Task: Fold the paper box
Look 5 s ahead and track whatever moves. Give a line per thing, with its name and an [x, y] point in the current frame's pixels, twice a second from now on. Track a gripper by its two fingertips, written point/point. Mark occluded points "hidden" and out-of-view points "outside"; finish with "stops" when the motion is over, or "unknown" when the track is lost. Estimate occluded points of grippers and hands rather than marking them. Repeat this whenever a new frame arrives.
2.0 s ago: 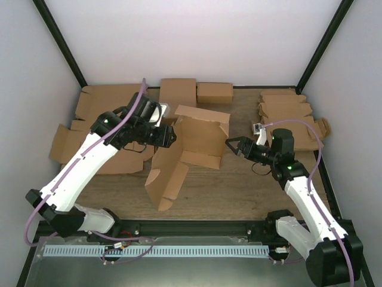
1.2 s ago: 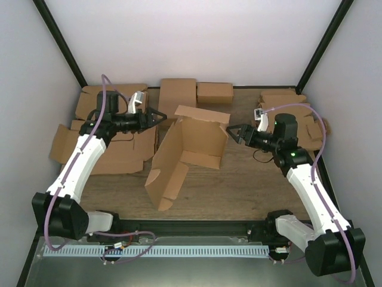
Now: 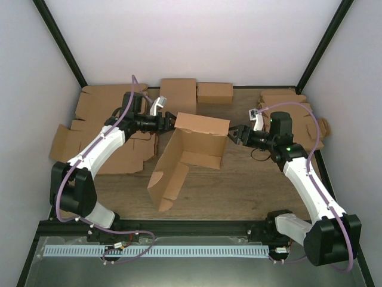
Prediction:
brown cardboard box with lid flaps: [188, 155] [187, 154] [187, 154] [187, 154] [184, 154] [183, 154] [185, 154] [187, 155] [186, 153] [180, 144] [184, 142]
robot's left gripper: [175, 127]/[183, 123] [162, 117]/[172, 114] [155, 112]/[167, 112] [160, 128]/[175, 132] [160, 131]/[169, 134] [164, 133]/[169, 134] [172, 134]/[175, 135] [173, 134]/[176, 135] [173, 134]/[176, 135] [160, 115]/[174, 119] [114, 100]/[133, 110]
robot's right gripper: [225, 131]/[235, 133] [228, 128]/[238, 130] [236, 125]/[250, 123] [219, 110]/[231, 96] [190, 124]/[199, 108] [191, 136]/[199, 120] [194, 140]/[201, 125] [198, 133]/[202, 124] [200, 125]/[201, 123] [202, 115]/[202, 114] [215, 117]/[215, 117]

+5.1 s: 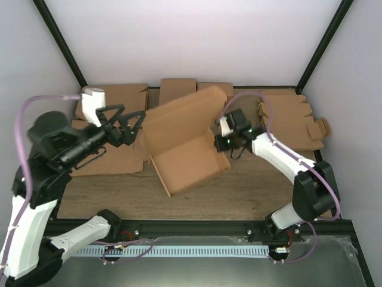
brown cardboard box with lid flaps: [186, 143] [189, 156] [191, 152] [192, 152] [191, 151] [190, 150] stops
robot's left gripper: [125, 106]/[146, 112] [145, 134]/[165, 135] [148, 141]/[168, 143] [149, 141]/[169, 142] [149, 143]/[169, 144] [149, 160]/[167, 159] [148, 168]/[165, 164] [143, 166]/[163, 161] [138, 151]/[159, 148] [137, 137]/[154, 135] [140, 135]/[154, 134]
robot's right gripper: [215, 144]/[216, 144] [218, 166]/[221, 166] [217, 164]/[224, 163] [222, 172]/[224, 171] [218, 171]/[227, 169] [212, 167]/[222, 165] [216, 162]/[221, 161] [213, 158]/[224, 156] [214, 153]/[229, 151] [221, 127]/[237, 124] [217, 111]/[235, 105]

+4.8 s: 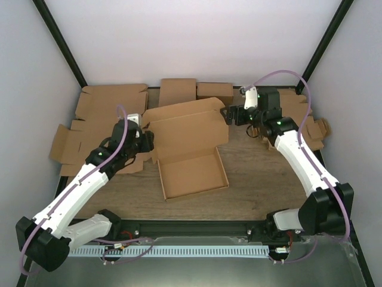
brown cardboard box with lid flaps: [189, 148] [189, 148] [189, 148] [193, 148] [198, 148] [203, 147] [205, 144] [205, 143] [204, 144] [204, 146] [201, 149]
robot's left gripper: [139, 136]/[153, 135] [143, 131]/[155, 130] [147, 131]/[154, 130] [150, 130]/[151, 130] [152, 131]/[152, 131] [166, 127]/[166, 127] [175, 129]/[175, 129] [175, 131]/[175, 131] [172, 148]/[177, 148] [158, 125]/[176, 130] [186, 119]/[198, 131]
robot's right gripper: [220, 111]/[240, 107] [214, 110]/[229, 105] [216, 113]/[227, 109] [217, 115]/[221, 114] [219, 121]/[219, 121] [235, 116]/[235, 116] [235, 123]/[235, 123] [234, 125]/[234, 125] [233, 133]/[233, 133] [231, 133]/[231, 133] [227, 134]/[227, 134]

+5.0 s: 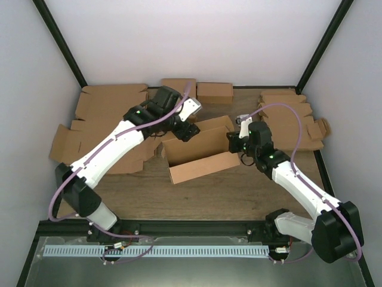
brown cardboard box with lid flaps: [201, 149] [201, 152] [204, 155] [204, 155] [204, 156] [203, 159] [205, 161] stops
robot's left gripper: [187, 119]/[198, 131] [195, 132]/[196, 132] [196, 134]/[196, 134] [195, 135]/[196, 135] [195, 135]/[196, 135] [198, 140]/[199, 141] [198, 143]/[203, 148] [185, 139]/[198, 149] [167, 155]/[181, 164] [166, 163]/[179, 174] [167, 150]/[178, 172]
robot's right gripper: [227, 134]/[227, 134] [225, 135]/[227, 134] [221, 131]/[234, 129] [222, 148]/[239, 148] [222, 164]/[239, 166] [212, 162]/[225, 167] [211, 160]/[224, 165] [214, 167]/[229, 171] [214, 167]/[228, 169] stops

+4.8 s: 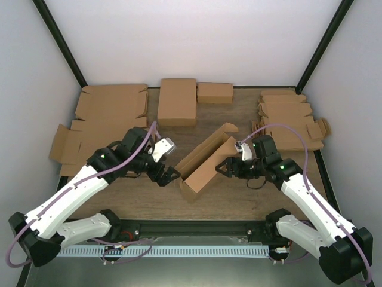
robot's left gripper: [166, 159]/[180, 175] [174, 138]/[185, 162] [198, 134]/[207, 141] [200, 142]/[202, 143] [200, 142]/[201, 143] stops
robot's right gripper: [217, 168]/[229, 170] [217, 166]/[229, 167] [218, 165]/[231, 168] [220, 168]/[235, 171] [220, 154]/[234, 151] [182, 185]/[191, 171] [179, 182]/[188, 166] [182, 177]/[188, 167] [178, 181]/[189, 164] [183, 176]/[190, 166] [183, 174]/[191, 164]

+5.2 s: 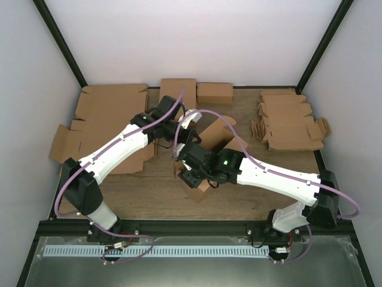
robot's right gripper: [182, 176]/[192, 163] [191, 174]/[207, 161] [193, 181]/[212, 166] [189, 190]/[209, 176] [184, 187]/[208, 174] [185, 180]/[207, 170] [186, 181]/[210, 170] [181, 180]/[195, 167] [183, 180]/[192, 167] [190, 173]/[196, 165] [189, 172]/[194, 164]

